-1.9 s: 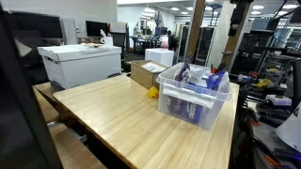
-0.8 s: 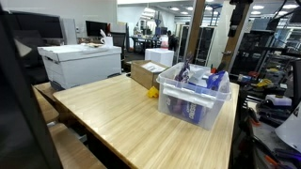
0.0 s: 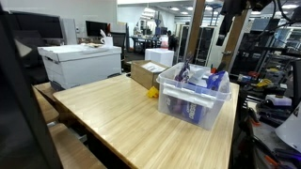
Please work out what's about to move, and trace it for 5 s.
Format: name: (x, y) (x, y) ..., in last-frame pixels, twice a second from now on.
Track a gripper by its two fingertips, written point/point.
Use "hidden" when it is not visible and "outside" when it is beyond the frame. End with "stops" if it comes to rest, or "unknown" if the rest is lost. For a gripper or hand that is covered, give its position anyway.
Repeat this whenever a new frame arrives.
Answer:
gripper: (220, 46)/(219, 46) (216, 50)/(216, 50) (208, 59)/(221, 60) (204, 64)/(224, 66) (195, 62)/(214, 67) (191, 63)/(208, 69) (194, 67)/(211, 73) (196, 70)/(213, 75) (198, 73)/(215, 78) (198, 73)/(215, 78) (200, 76)/(211, 79)

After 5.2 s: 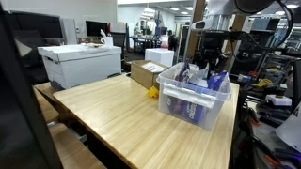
blue Oreo Cakesters box: (199, 96) (199, 96) (200, 94) (200, 91) (203, 72) (195, 41) (179, 26) (170, 21) (170, 20) (180, 23) (193, 27)
purple snack bag: (179, 84) (179, 84) (179, 85) (179, 85) (177, 84) (174, 81) (177, 79) stops
gripper: (202, 77)/(209, 79) (205, 78)/(205, 78) (204, 78)/(205, 78) (204, 73)/(204, 73) (204, 57)/(204, 57) (198, 28)/(198, 28) (190, 14)/(190, 14) (183, 8)/(183, 8) (183, 11)/(183, 11) (190, 9)/(190, 9) (208, 8)/(208, 8)

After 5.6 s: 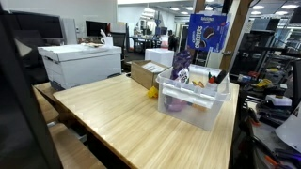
blue Oreo Cakesters box: (208, 31) (211, 38) (211, 46) (209, 54) (208, 62) (207, 67) (207, 69) (206, 69) stops
gripper: (222, 23)/(222, 23) (225, 29)/(225, 29) (224, 37)/(224, 37) (222, 46)/(222, 46) (220, 54)/(220, 54) (219, 60)/(219, 60) (217, 61)/(217, 61) (216, 61)/(216, 61) (215, 61)/(215, 61) stops

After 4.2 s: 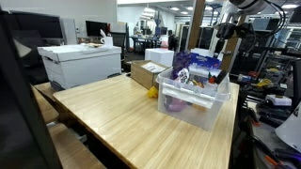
gripper: (214, 61)/(214, 61) (214, 61)/(214, 61) (214, 61)/(214, 61) (214, 61)/(214, 61) (215, 61)/(215, 61) (220, 67)/(220, 67) (218, 64)/(218, 64) (216, 58)/(216, 58) (214, 52)/(214, 52) (210, 50)/(212, 50) (210, 51)/(214, 51)

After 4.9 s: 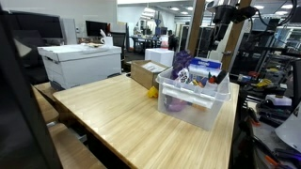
gripper: (210, 51)/(213, 50) (207, 51)/(218, 51) (205, 51)/(220, 52) (204, 53)/(224, 54) (196, 49)/(218, 51) (178, 52)/(200, 56) (172, 59)/(192, 63) (175, 59)/(193, 62) (177, 60)/(195, 62) stops

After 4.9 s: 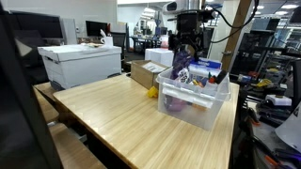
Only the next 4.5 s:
gripper: (177, 60)/(196, 62) (177, 60)/(195, 62) (179, 62)/(193, 63) (182, 64)/(189, 65) (185, 64)/(186, 64) (185, 64)/(186, 64) (180, 58)/(181, 58) (179, 55)/(180, 55) (180, 56)/(185, 57) (174, 53)/(193, 53)

